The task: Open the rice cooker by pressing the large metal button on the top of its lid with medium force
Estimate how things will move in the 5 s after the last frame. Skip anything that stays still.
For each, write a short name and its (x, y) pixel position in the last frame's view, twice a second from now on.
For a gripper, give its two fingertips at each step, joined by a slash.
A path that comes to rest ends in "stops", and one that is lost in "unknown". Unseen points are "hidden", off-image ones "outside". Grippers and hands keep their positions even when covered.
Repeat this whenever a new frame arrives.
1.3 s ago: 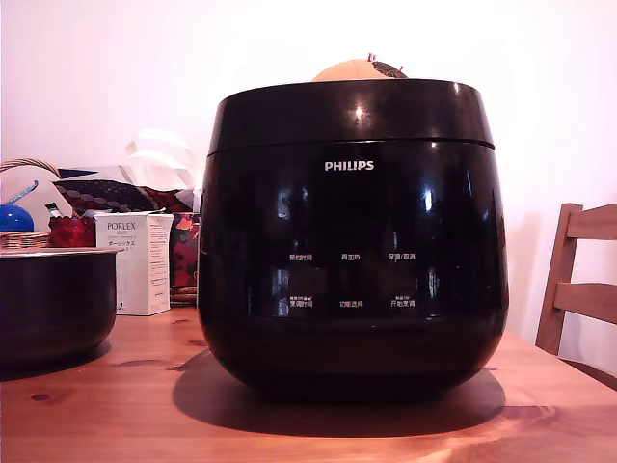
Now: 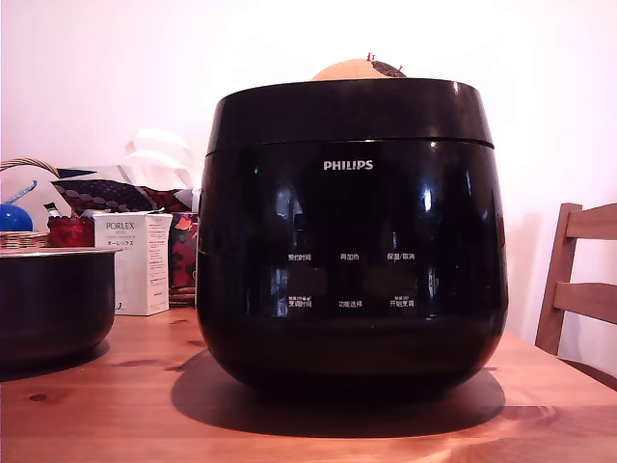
black robot gripper: outside outside outside outside (345, 58)/(341, 67) (350, 75)/(347, 82) (354, 78)/(350, 84) (350, 81)/(346, 87) (352, 82)/(348, 87) (355, 82)/(351, 88) (321, 67)/(317, 73)

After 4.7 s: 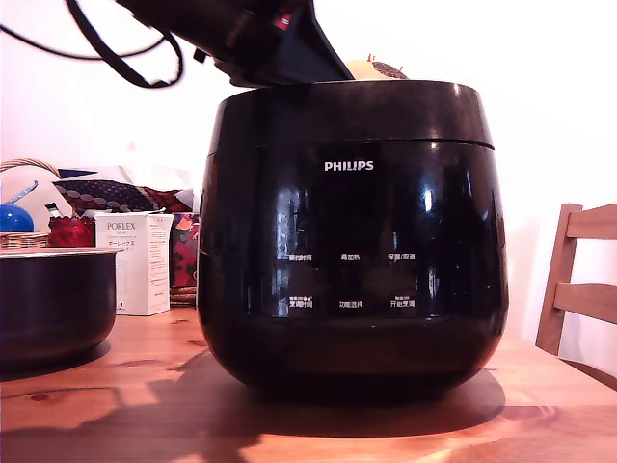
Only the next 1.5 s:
black rice cooker lid: (350, 113) (349, 97) (347, 81) (346, 66)
black robot gripper: (356, 82)/(352, 88) (298, 58)/(294, 64) (240, 33)/(237, 40) (182, 9)/(179, 15)

